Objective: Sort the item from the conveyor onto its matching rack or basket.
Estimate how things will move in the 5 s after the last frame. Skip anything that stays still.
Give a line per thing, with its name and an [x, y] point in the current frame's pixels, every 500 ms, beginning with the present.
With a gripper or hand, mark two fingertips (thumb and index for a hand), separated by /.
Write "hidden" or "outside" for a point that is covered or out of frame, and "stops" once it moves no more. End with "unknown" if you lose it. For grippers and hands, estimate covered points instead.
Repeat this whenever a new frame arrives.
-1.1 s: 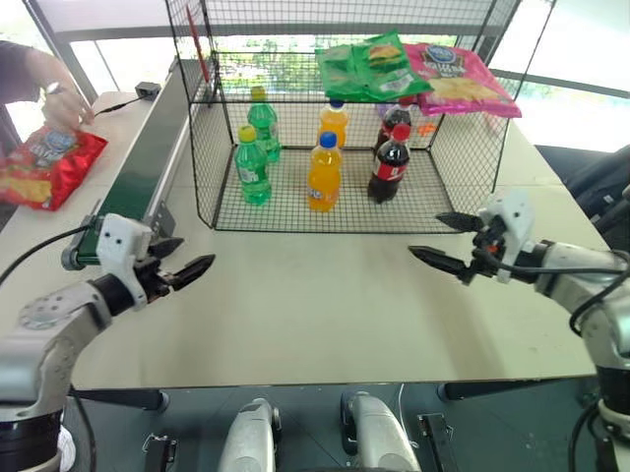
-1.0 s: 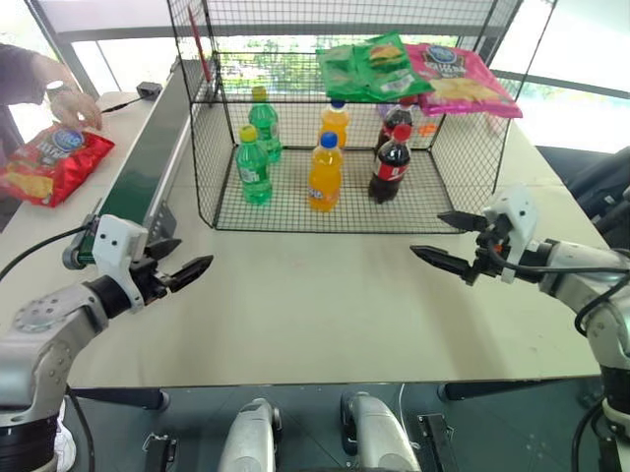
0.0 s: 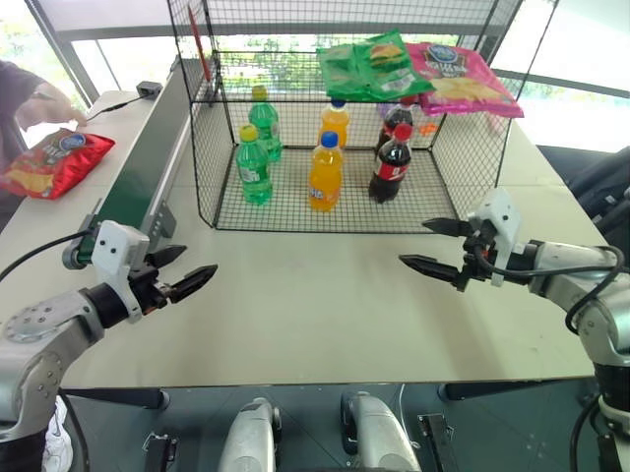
red chip bag: [56, 163] [79, 121] [132, 10] [178, 71] [161, 86] [147, 107] [133, 137] [121, 170] [110, 191] [102, 140] [123, 56]
left gripper: [187, 247]/[219, 265] [188, 247]/[220, 266] [186, 246]/[218, 265] [173, 234]/[205, 256] [112, 197]/[146, 236] [76, 199]/[106, 244] [65, 198]/[91, 246] [76, 191]/[89, 230] [83, 203]/[92, 221] [88, 141]/[95, 151] [110, 40]/[118, 52]
right gripper: [421, 223]/[398, 257] [421, 223]/[397, 257] [419, 224]/[397, 258] [412, 217]/[388, 253] [379, 203]/[357, 243] [371, 216]/[346, 253] [374, 211]/[348, 249] [372, 207]/[347, 246] [375, 205]/[350, 245] [391, 189]/[364, 227] [414, 166]/[384, 204]
human hand: [67, 120]/[86, 124] [81, 111]/[101, 111] [106, 32]/[133, 18] [121, 100]/[155, 88] [20, 177]/[28, 192] outside outside outside outside outside outside

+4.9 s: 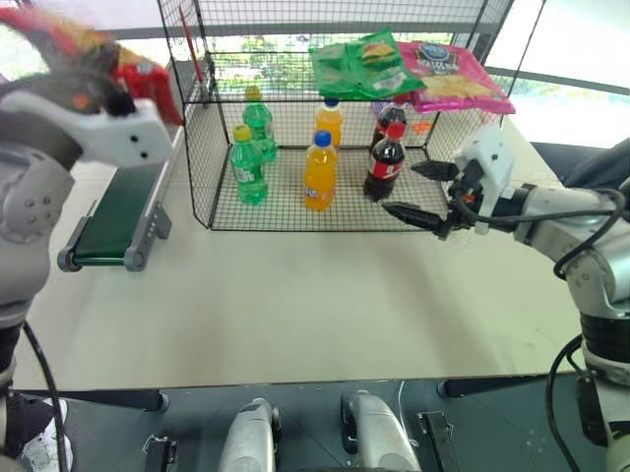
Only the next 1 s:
red chip bag: [96, 65] [228, 22] [244, 56]
left gripper: [91, 49]/[98, 61] [189, 5]/[195, 16] [226, 54]/[231, 63]
right gripper: [409, 167]/[381, 206] [430, 159]/[397, 198] [467, 154]/[427, 192]

